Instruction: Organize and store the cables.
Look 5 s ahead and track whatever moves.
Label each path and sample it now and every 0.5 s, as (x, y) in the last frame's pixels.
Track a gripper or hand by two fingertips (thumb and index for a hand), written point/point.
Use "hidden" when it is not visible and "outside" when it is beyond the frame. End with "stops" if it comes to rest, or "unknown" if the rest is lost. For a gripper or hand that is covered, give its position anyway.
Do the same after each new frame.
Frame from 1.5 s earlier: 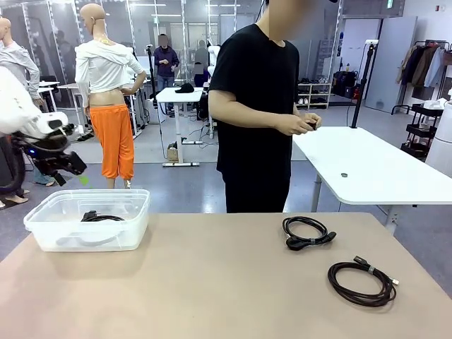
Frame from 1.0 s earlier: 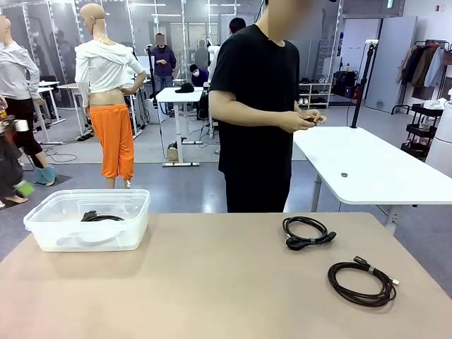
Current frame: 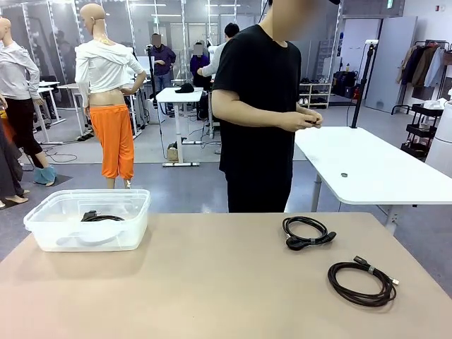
small coiled black USB cable: (308, 123) (309, 114) (310, 105) (310, 106) (305, 105) (304, 110) (303, 117) (304, 123) (306, 124) (302, 123) (296, 122)
grey cable tie: (344, 174) (344, 174) (344, 174) (344, 174) (344, 174) (344, 174) (344, 174) (344, 174) (342, 176) (329, 162) (309, 137)
hand on the left: (311, 117)/(316, 121) (314, 107)/(319, 112) (316, 97)/(321, 103) (314, 94)/(320, 97) (310, 88)/(316, 90) (312, 99)/(317, 105) (316, 111)/(320, 117) (332, 150)/(336, 153) (339, 174)/(344, 175) (326, 161)/(331, 162) (307, 135)/(311, 137)
hand on the right: (316, 119)/(319, 126) (317, 108)/(321, 116) (319, 98)/(323, 106) (321, 97)/(324, 105) (318, 90)/(319, 99) (313, 101)/(314, 110) (311, 110)/(313, 118) (311, 118)/(314, 126) (311, 120)/(314, 128) (308, 118)/(310, 126) (302, 117)/(302, 125)
robot's right gripper: outside outside outside outside outside outside outside outside (390, 194)/(385, 212) (335, 202)/(336, 221) (320, 218)/(322, 234)

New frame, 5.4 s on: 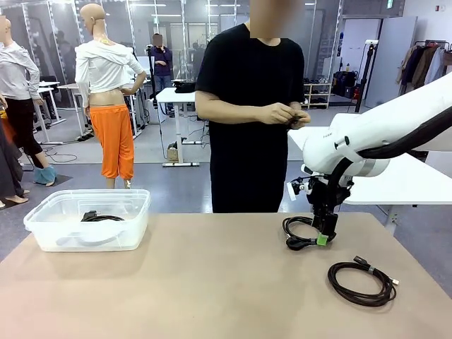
coiled black power cord: (308, 233) (308, 233) (308, 233) (310, 234) (307, 228) (292, 217) (256, 249) (236, 275) (232, 285) (232, 294) (232, 294)
small coiled black USB cable: (290, 121) (265, 123) (240, 122) (226, 120) (236, 117) (249, 112) (257, 110) stops
grey cable tie: (294, 118) (267, 119) (241, 119) (224, 117) (235, 113) (248, 110) (257, 108) stops
hand on the left: (291, 114)/(295, 117) (265, 115)/(269, 117) (238, 116)/(242, 118) (221, 114)/(224, 116) (230, 110)/(235, 112) (243, 106)/(247, 108) (252, 104)/(256, 105) (255, 100)/(260, 101) (255, 99)/(259, 100) (254, 100)/(258, 101) (253, 102)/(258, 103)
hand on the right: (297, 116)/(296, 124) (270, 117)/(270, 126) (244, 117)/(243, 125) (226, 113)/(225, 120) (237, 109)/(235, 116) (250, 104)/(249, 111) (259, 102)/(258, 109) stops
robot's right gripper: (317, 227)/(322, 243) (315, 231)/(320, 249) (313, 242)/(315, 250) (315, 246)/(315, 248) (313, 238)/(314, 242) (295, 224)/(295, 227) (251, 261)/(251, 266) (237, 288)/(237, 294) (230, 295)/(229, 301) (233, 277)/(229, 303) (242, 260)/(237, 281)

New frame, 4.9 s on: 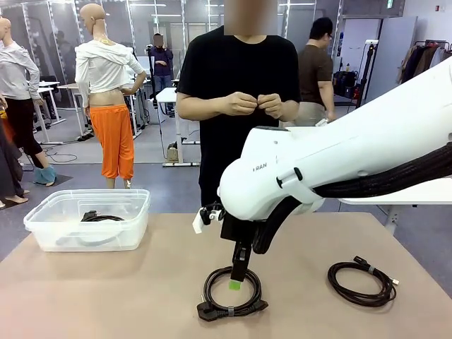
small coiled black USB cable: (258, 109) (258, 109) (262, 110) (267, 110) (272, 109) (277, 109) (284, 119) (287, 128) (290, 132) (277, 145) (261, 170)
grey cable tie: (258, 105) (258, 106) (261, 106) (266, 105) (272, 105) (277, 105) (284, 119) (288, 127) (291, 131) (277, 145) (262, 174)
hand on the left: (253, 102)/(258, 102) (253, 104)/(258, 105) (257, 104)/(261, 106) (262, 103)/(266, 106) (267, 103)/(272, 106) (273, 102)/(277, 106) (282, 115)/(282, 123) (281, 124)/(283, 132) (275, 131)/(281, 136) (263, 147)/(269, 149) (244, 166)/(250, 165)
hand on the right: (261, 99)/(259, 106) (261, 100)/(260, 107) (264, 100)/(263, 107) (269, 100)/(268, 107) (275, 100)/(274, 107) (280, 100)/(279, 107) (292, 116)/(287, 125) (297, 125)/(290, 134) (295, 129)/(288, 137) (280, 140)/(277, 148) (262, 162)/(267, 170)
robot's left gripper: outside (3, 204)/(29, 183) (74, 197)/(100, 179) (142, 222)/(152, 204) (173, 229)/(177, 213) (173, 229)/(177, 213) (200, 240)/(197, 221) (219, 277)/(213, 250) (228, 299)/(224, 268) (234, 308)/(233, 277) (229, 313)/(230, 283)
robot's right gripper: (238, 268)/(233, 287) (282, 233)/(278, 254) (373, 219)/(376, 240) outside outside stops

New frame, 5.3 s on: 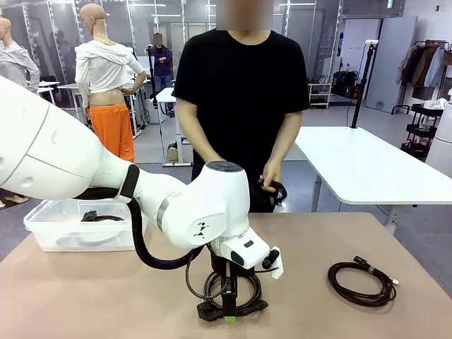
coiled black power cord: (232, 294) (232, 294) (232, 295) (225, 276) (209, 253) (196, 239) (182, 233) (133, 194) (103, 195) (92, 195) (90, 204)
small coiled black USB cable: (268, 193) (280, 228) (285, 240) stops
grey cable tie: (272, 201) (286, 239) (289, 251) stops
hand on the left: (238, 179)/(241, 186) (174, 188)/(172, 196) (187, 196)/(184, 204) (204, 189)/(200, 198) (220, 196)/(216, 205) (229, 206)/(224, 215) (221, 210)/(217, 220) (225, 217)/(220, 226) (224, 201)/(221, 208) (217, 190)/(215, 196) (197, 194)/(195, 200)
hand on the right: (266, 185)/(270, 191) (274, 219)/(283, 221) (286, 222)/(294, 224) (280, 203)/(283, 208) (286, 194)/(288, 200) (285, 188)/(287, 194) (286, 186)/(289, 191) (289, 189)/(292, 194) (289, 192)/(291, 198) (287, 198)/(289, 204) (271, 200)/(273, 206)
robot's left gripper: (232, 321)/(233, 290) (237, 323)/(237, 313) (238, 319)/(238, 313) (232, 298)/(231, 293) (204, 259)/(204, 253) (202, 260)/(202, 254) (181, 251)/(182, 245) (131, 211)/(132, 207) (99, 208)/(100, 204) (91, 209)/(93, 205) (89, 218)/(91, 215)

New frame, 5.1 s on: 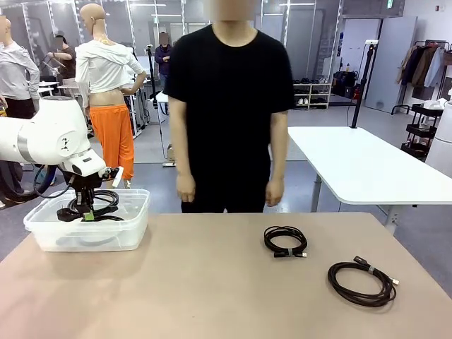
coiled black power cord: (90, 206) (96, 218) stops
hand on the left: (193, 195)/(191, 202) (150, 201)/(148, 210) (159, 206)/(155, 213) (191, 209)/(187, 218) (174, 208)/(170, 217) (171, 208)/(167, 217) stops
hand on the right: (268, 200)/(270, 206) (220, 202)/(222, 208) (246, 205)/(249, 211) (261, 208)/(263, 215) (250, 208)/(253, 215) (246, 208)/(250, 215) (243, 209)/(246, 216) stops
robot's left gripper: (88, 219)/(90, 214) (86, 220)/(92, 202) (86, 216)/(92, 198) (84, 217)/(91, 199) (85, 216)/(91, 199) (85, 216)/(91, 198) (63, 198)/(69, 179) outside/(7, 194) outside stops

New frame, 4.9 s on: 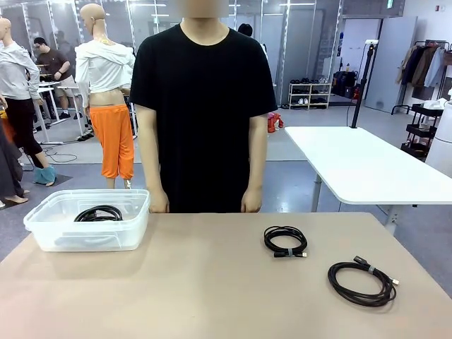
robot's right gripper: outside outside outside (446, 191)/outside (406, 221)/(416, 238) (400, 241)/(392, 258) (400, 245)/(392, 261) (390, 246)/(374, 260) (386, 261)/(368, 273) (374, 270)/(370, 273) (372, 271)/(372, 271)

